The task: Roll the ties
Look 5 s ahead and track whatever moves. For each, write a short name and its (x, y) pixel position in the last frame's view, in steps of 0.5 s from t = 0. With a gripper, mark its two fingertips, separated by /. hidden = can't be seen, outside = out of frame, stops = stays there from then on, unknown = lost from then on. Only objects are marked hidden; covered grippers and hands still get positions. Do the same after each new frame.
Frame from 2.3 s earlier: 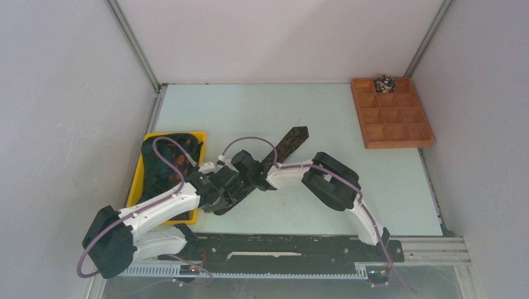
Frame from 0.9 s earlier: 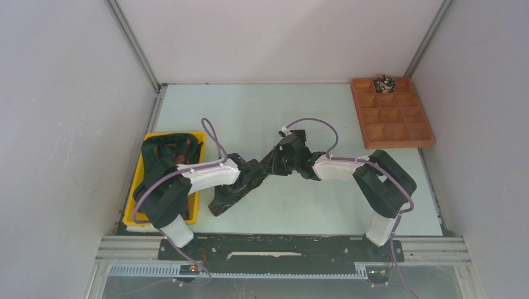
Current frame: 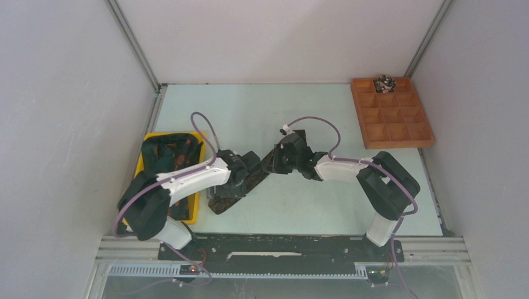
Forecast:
robot's left gripper: (212, 197)/(233, 196) (198, 200)/(221, 193) (197, 203)/(212, 194) (198, 206)/(209, 199) (200, 206)/(211, 198) (201, 205)/(212, 198) (201, 205)/(211, 198) (202, 207)/(213, 200) (206, 209)/(219, 200) (210, 208)/(221, 199) (219, 200)/(222, 197)
robot's right gripper: (265, 169)/(267, 169) (250, 176)/(252, 176) (218, 195)/(220, 195) (212, 202)/(213, 202) (215, 202)/(215, 202) (214, 201)/(215, 201) (219, 201)/(219, 201) (222, 201)/(222, 201) (223, 201)/(223, 201) (225, 200)/(225, 200) (228, 200)/(228, 200)

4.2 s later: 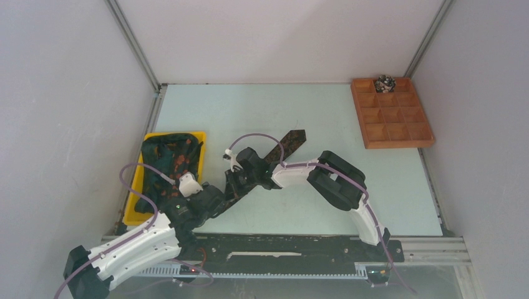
robot's left gripper: (207, 209)/(219, 200) (211, 207)/(221, 199) (220, 199)/(222, 197) (221, 201)/(223, 199) (219, 204)/(222, 202) (213, 209)/(225, 201) (211, 207)/(222, 199) (218, 201)/(221, 199) (220, 200)/(223, 199) (220, 200)/(223, 199) (229, 203)/(232, 203)
robot's right gripper: (224, 201)/(224, 201) (226, 199)/(226, 199) (228, 199)/(228, 199) (230, 187)/(231, 187) (227, 199)/(228, 198) (227, 200)/(227, 200) (226, 200)/(227, 200) (226, 200)/(227, 200) (237, 190)/(237, 189) (264, 171)/(265, 171) (288, 164)/(289, 164)

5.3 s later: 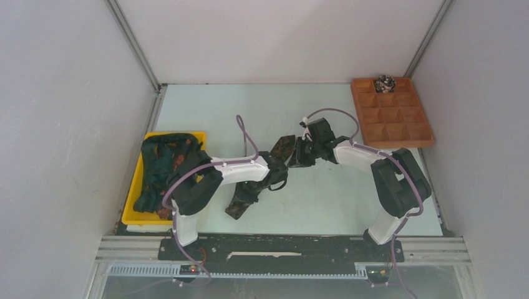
dark brown patterned tie: (260, 177) (260, 176) (259, 179) (257, 182) (257, 182) (257, 182) (257, 182) (257, 182) (268, 173) (284, 160) (284, 160)
robot's left gripper: (233, 204)/(236, 205) (231, 200)/(246, 203) (231, 196)/(251, 199) (217, 196)/(233, 195) (210, 198)/(227, 196) (209, 194)/(226, 195) (210, 193)/(226, 194) (210, 193)/(226, 195) (209, 193)/(226, 194) (208, 188)/(225, 189) (221, 177)/(230, 176)
robot's right gripper: (288, 165)/(289, 165) (290, 164)/(291, 165) (291, 161)/(292, 162) (273, 177)/(274, 176) (272, 177)/(284, 174) (291, 145)/(302, 145) (291, 147)/(300, 146) (291, 146)/(292, 146) (301, 140)/(301, 140) (318, 128)/(324, 127) (308, 142)/(313, 141)

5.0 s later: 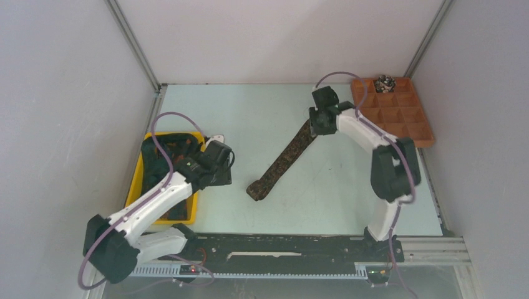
robot's left gripper: (218, 179)/(228, 178) (235, 174)/(239, 174) (243, 184)/(245, 184) (248, 186)/(250, 186) (242, 186)/(247, 186) (228, 175)/(240, 174) (225, 187)/(237, 184) (235, 189)/(245, 186) (237, 193)/(248, 190) (240, 195)/(250, 191) (242, 195)/(252, 190)
robot's right gripper: (314, 135)/(322, 134) (279, 195)/(279, 194) (263, 199)/(263, 199) (255, 199)/(255, 199) (258, 200)/(258, 200) (262, 190)/(268, 186) (259, 186)/(264, 184) (257, 182)/(262, 180) (258, 184)/(260, 184) stops

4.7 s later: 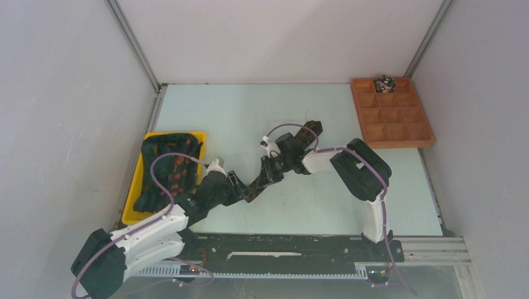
dark brown patterned tie: (283, 161) (283, 161) (283, 161) (283, 161) (283, 161) (282, 162) (277, 167) (270, 175) (266, 178) stops
robot's left gripper: (241, 194)/(251, 190) (242, 195)/(252, 189) (235, 200)/(246, 192) (238, 201)/(249, 191) (242, 197)/(252, 187) (248, 192)/(251, 190) (241, 197)/(244, 196) (229, 204)/(233, 204) (218, 207)/(221, 207) (219, 207)/(222, 207) (221, 204)/(228, 205)
robot's right gripper: (256, 187)/(257, 187) (256, 187)/(257, 187) (256, 187)/(257, 187) (256, 187)/(256, 187) (256, 187)/(256, 187) (256, 187)/(256, 187) (260, 179)/(265, 178) (275, 171)/(281, 170) (278, 171)/(283, 170) stops

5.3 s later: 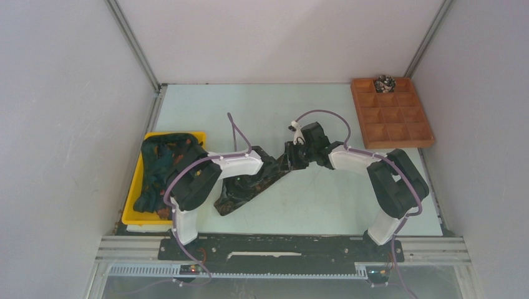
robot's left gripper: (220, 202)/(232, 203) (223, 195)/(240, 195) (203, 189)/(227, 184) (201, 196)/(222, 187) (206, 203)/(224, 195) (208, 204)/(225, 196) (210, 209)/(226, 201) (213, 213)/(228, 203) (218, 214)/(229, 203) (221, 212)/(229, 203) (224, 208)/(228, 204)
robot's right gripper: (280, 169)/(284, 169) (280, 169)/(284, 169) (267, 180)/(272, 178) (245, 186)/(249, 184) (228, 196)/(230, 195) (229, 201)/(231, 200) (232, 202)/(233, 202) (234, 202)/(234, 201) stops

